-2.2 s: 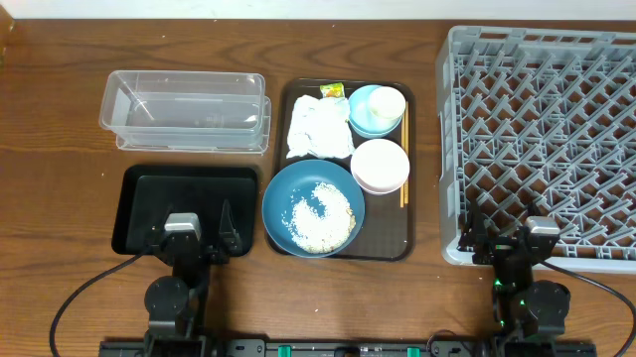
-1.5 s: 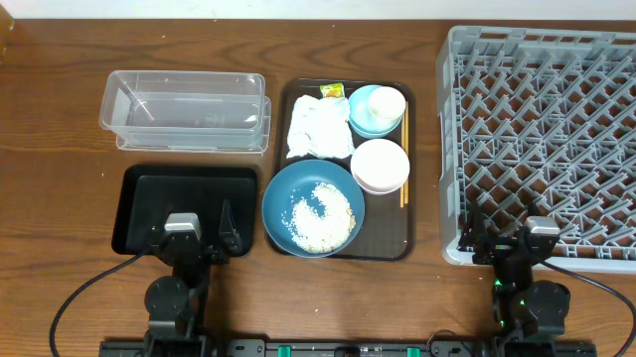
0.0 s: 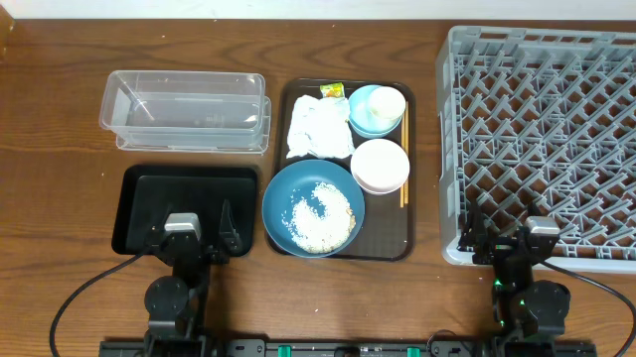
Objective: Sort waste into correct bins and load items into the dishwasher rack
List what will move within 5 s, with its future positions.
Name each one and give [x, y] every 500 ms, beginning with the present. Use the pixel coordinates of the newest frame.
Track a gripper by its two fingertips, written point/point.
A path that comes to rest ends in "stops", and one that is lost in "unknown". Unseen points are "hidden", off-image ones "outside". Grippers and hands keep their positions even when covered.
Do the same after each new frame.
robot's left gripper: [174, 204]/[226, 201] [174, 204]/[226, 201] [212, 187]/[262, 214] [216, 175]/[264, 185] [267, 172]/[313, 180] [341, 201]/[384, 226] [333, 212]/[375, 233] [338, 220]/[371, 239] [345, 221]/[362, 232] [359, 219]/[365, 223] [353, 217]/[369, 226]

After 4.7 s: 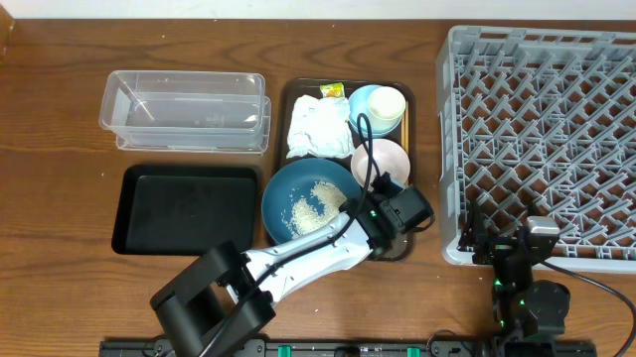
dark blue plate: [313, 206] [313, 203] [311, 201] [297, 193] [282, 184] [267, 178] [252, 175] [229, 176] [203, 177] [194, 181] [220, 188]
rice and food scraps: [320, 219] [320, 216] [318, 214] [303, 204] [288, 195] [269, 190] [243, 197] [225, 205] [211, 214] [202, 220] [202, 218]
robot's left gripper: [363, 220]/[364, 221] [353, 218]/[370, 228] [358, 228]/[364, 232] [357, 229]/[358, 230] [340, 208]/[341, 208] [303, 173]/[304, 173] [268, 153]/[269, 153] [231, 147]/[231, 146] [199, 155]/[199, 155] [169, 161]/[169, 161] [164, 157]/[164, 157]

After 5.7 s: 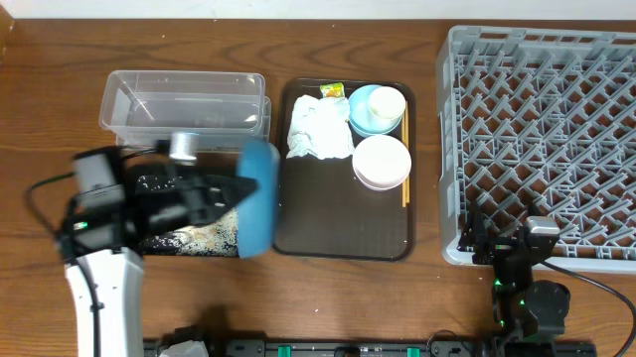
dark blue plate: [257, 198] [297, 206] [323, 206] stops
crumpled white napkin: [320, 128] [320, 128] [320, 128] [320, 128] [320, 128] [320, 128] [320, 128] [321, 129] [311, 108] [240, 94] [194, 102]
robot's left gripper: [260, 185]/[260, 185] [350, 210]/[351, 211] [358, 213]/[372, 218] [335, 172]/[372, 182] [290, 106]/[332, 112] [307, 121]/[338, 127] [321, 125]/[337, 126] [328, 131]/[330, 131] [321, 110]/[322, 110] [231, 69]/[232, 68] [169, 102]/[180, 91]

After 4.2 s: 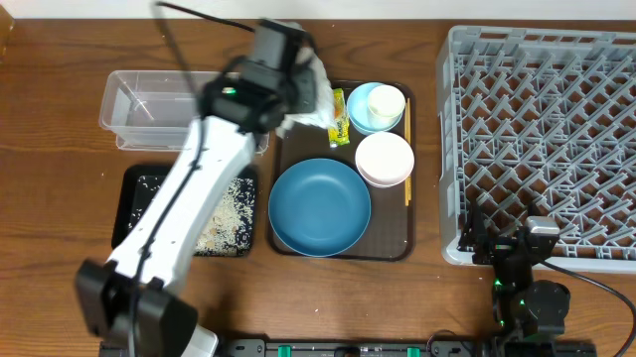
crumpled white napkin: [304, 93] [197, 95] [193, 107] [190, 115] stops
yellow-green snack wrapper: [335, 117] [335, 117] [335, 117] [335, 117] [335, 117] [335, 117] [336, 120] [289, 119] [229, 117] [205, 116] [204, 115]
robot's left gripper: [294, 83]/[295, 83] [184, 71]/[185, 71] [170, 106]/[189, 87] [285, 87]/[309, 85] [310, 116]/[333, 117] [322, 118]/[343, 120] [330, 125]/[331, 125] [288, 77]/[289, 76] [187, 86]/[193, 79] [182, 101]/[196, 82] [49, 139]/[66, 93]

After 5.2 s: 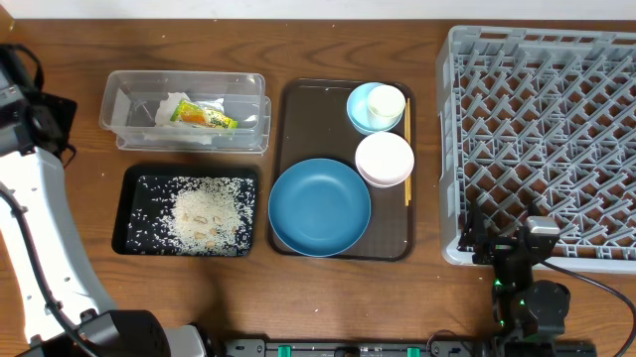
pale pink bowl: [385, 160] [385, 160] [385, 160] [385, 160] [385, 160] [385, 160] [385, 160] [385, 160] [386, 159] [390, 158] [465, 137]
robot's right gripper: [474, 200]/[527, 204] [479, 197]/[533, 202] [521, 195]/[566, 188] [545, 143]/[592, 118] [355, 69]/[387, 42] [324, 116]/[370, 94] [323, 127]/[366, 114] [358, 136]/[391, 135] [355, 153]/[383, 157] [365, 159]/[365, 159] [388, 119]/[388, 119]

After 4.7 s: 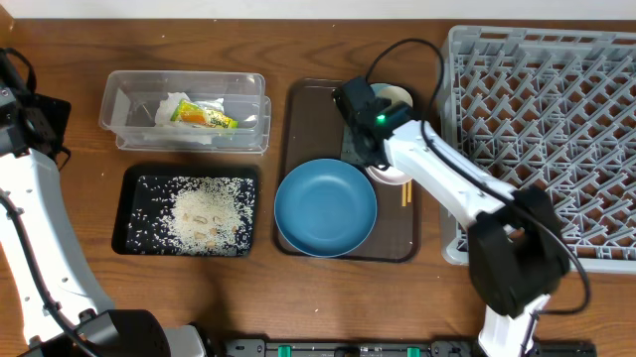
pale pink bowl: [392, 158] [502, 127] [592, 106] [612, 110] hidden [634, 138] [633, 143] [632, 149] [624, 126] [621, 116] [621, 116]
robot's right gripper: [365, 151]/[365, 151] [455, 88]/[455, 88] [579, 68]/[579, 68] outside outside outside outside outside outside [618, 113]/[625, 126] [580, 79]/[624, 93]

